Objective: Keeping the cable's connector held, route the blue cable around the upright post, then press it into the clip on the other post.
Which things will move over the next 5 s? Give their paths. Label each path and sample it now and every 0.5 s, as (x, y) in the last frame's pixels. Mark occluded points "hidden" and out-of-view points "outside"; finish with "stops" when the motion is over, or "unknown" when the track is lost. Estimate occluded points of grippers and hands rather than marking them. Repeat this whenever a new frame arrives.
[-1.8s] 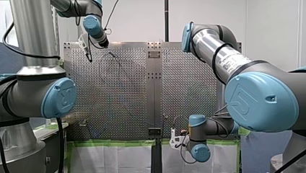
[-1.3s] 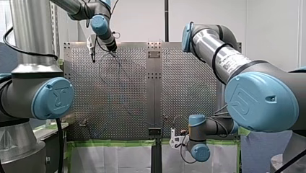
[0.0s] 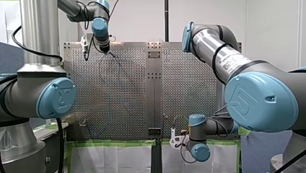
robot's left gripper: (107, 48) (108, 48) (117, 47) (121, 53) (123, 62) (126, 67) (123, 69) (122, 75) (120, 78) (121, 88) (123, 93)

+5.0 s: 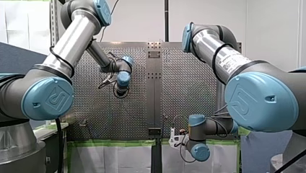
robot's left gripper: (123, 93) (124, 101) (125, 107) (129, 115) (133, 116) (135, 119) (140, 124) (144, 126) (149, 127) (154, 127) (157, 128)
robot's right gripper: (184, 135) (184, 135) (184, 135) (182, 134) (178, 133) (175, 132) (174, 132) (175, 133) (176, 133) (180, 135) (182, 135)

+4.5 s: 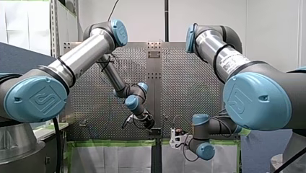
robot's left gripper: (154, 127) (157, 128) (161, 128) (161, 128) (160, 128) (158, 127) (163, 126) (161, 124) (162, 123) (163, 122) (161, 126)
robot's right gripper: (180, 135) (182, 135) (180, 135) (179, 135) (179, 135) (181, 135) (189, 135) (196, 133) (197, 130) (196, 125) (195, 122)

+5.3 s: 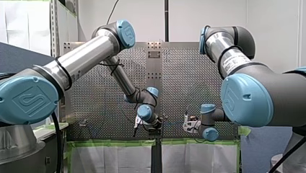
robot's left gripper: (160, 125) (160, 123) (160, 121) (161, 121) (161, 122) (162, 121) (162, 121) (162, 118) (161, 117) (160, 124) (159, 122)

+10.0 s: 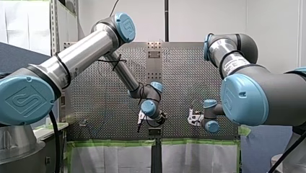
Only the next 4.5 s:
robot's left gripper: (164, 120) (165, 117) (162, 109) (155, 108) (149, 104) (143, 97) (136, 90) (136, 85) stops

